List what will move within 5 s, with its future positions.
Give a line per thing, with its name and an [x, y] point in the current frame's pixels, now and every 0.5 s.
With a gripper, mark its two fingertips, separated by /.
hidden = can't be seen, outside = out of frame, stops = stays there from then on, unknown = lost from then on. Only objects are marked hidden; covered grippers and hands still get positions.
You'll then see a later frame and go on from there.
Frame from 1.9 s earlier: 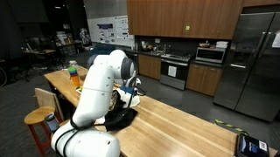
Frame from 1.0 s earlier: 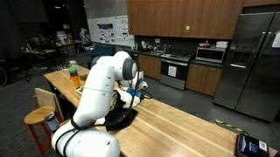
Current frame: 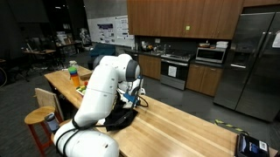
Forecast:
cream tote bag: [128, 98] [128, 98] [128, 98] [128, 97] [128, 92] [128, 88] [131, 82] [142, 76] [144, 78] [169, 77] [207, 101]
gripper: [136, 106]/[129, 102] [137, 106]/[129, 104] [137, 106]/[132, 105] [135, 106]/[135, 106] [133, 104]/[132, 104] [131, 89]/[131, 89] [131, 68]/[130, 68] [139, 53]/[139, 53] [141, 55]/[141, 55] [173, 49]/[173, 49] [205, 79]/[204, 79]

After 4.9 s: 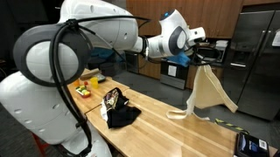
cream tote bag: [208, 91] [203, 128] [206, 128] [196, 130] [196, 132] [184, 141] [183, 146] stops
gripper: [201, 66]/[200, 66] [206, 103]/[206, 102] [212, 93]/[211, 93] [206, 92]/[205, 92] [204, 96]/[203, 95] [186, 118]/[185, 118] [188, 137]/[186, 137] [234, 155]/[232, 155] [237, 154]/[228, 153] [236, 153]/[223, 152] [199, 128]/[181, 126]

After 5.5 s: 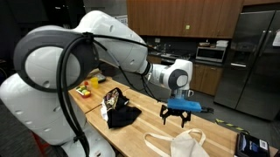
black printed t-shirt: [120, 109] [120, 109] [120, 109] [120, 109] [120, 109] [120, 109] [120, 109] [120, 109] [122, 109] [130, 106] [148, 100]
gripper: [182, 126]/[165, 124] [171, 125]/[156, 123] [137, 115]/[125, 115] [120, 108]/[110, 110] [119, 99]/[110, 104] [119, 105]/[109, 109] [117, 114]/[109, 118] [114, 115]/[112, 116] [117, 111]/[117, 111] [135, 96]/[135, 96] [159, 77]/[159, 78]

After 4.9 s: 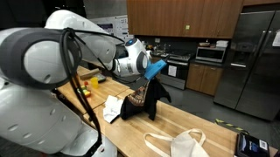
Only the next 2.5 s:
black printed t-shirt: [144, 99] [160, 102] [174, 106] [181, 119] [185, 137] [183, 138]
gripper: [153, 81]/[153, 82] [179, 72]/[179, 72] [180, 72]/[179, 72] [193, 92]/[192, 92] [218, 134]/[217, 134] [195, 124]/[194, 124]

